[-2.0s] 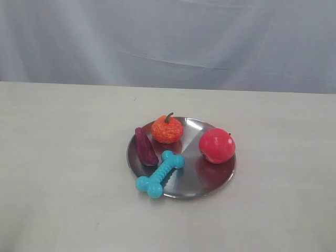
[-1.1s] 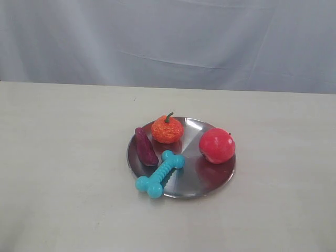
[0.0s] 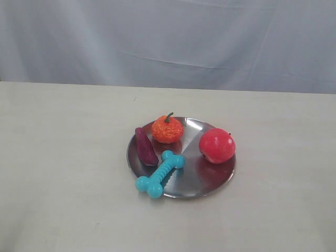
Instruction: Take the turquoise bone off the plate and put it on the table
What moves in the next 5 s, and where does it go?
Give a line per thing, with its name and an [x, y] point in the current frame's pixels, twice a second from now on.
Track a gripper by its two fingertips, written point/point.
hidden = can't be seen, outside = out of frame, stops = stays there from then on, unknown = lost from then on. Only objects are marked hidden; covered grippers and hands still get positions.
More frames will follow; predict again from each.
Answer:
robot's right gripper: outside outside outside [259, 138]/[259, 138] [205, 122]/[205, 122] [167, 163]/[167, 163] [146, 156]/[169, 153] [132, 164]/[178, 170] [137, 165]/[181, 169] [141, 166]/[184, 170] [151, 165]/[176, 167]

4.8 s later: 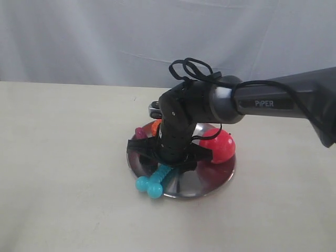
turquoise toy bone: [160, 174] [160, 174] [164, 176] [170, 164] [177, 152] [184, 140] [285, 91] [284, 124] [284, 157] [273, 163] [267, 163]
round steel plate: [181, 157] [181, 157] [176, 154] [175, 155] stops
red toy apple: [217, 145] [217, 145] [215, 141] [210, 137] [204, 132] [198, 128] [206, 131] [202, 129] [198, 126] stops
orange toy pumpkin: [167, 130] [167, 130] [160, 129] [158, 130] [156, 130] stops
purple toy sweet potato: [146, 148] [146, 148] [140, 150] [140, 151] stops
robot's right gripper: [149, 166]/[179, 169] [152, 167]/[176, 169] [157, 170]/[173, 171] [157, 170]/[172, 171] [158, 160]/[173, 162] [171, 129]/[188, 127] [265, 81]/[286, 78] [310, 108]/[329, 107] [272, 149]/[287, 149] [261, 157]/[276, 157] [256, 155]/[270, 155]

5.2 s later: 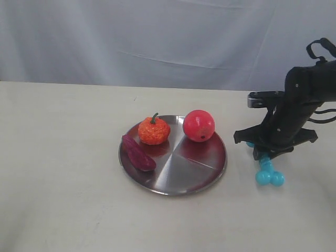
turquoise toy bone: [265, 162] [257, 164] [257, 164] [257, 164] [257, 164] [255, 160] stops
robot's right gripper: [254, 156]/[268, 155] [246, 156]/[260, 156] [247, 159]/[260, 158] [247, 159]/[260, 158] [246, 158]/[259, 157] [245, 155]/[258, 155] [235, 143]/[268, 142] [278, 114]/[326, 114] outside outside outside

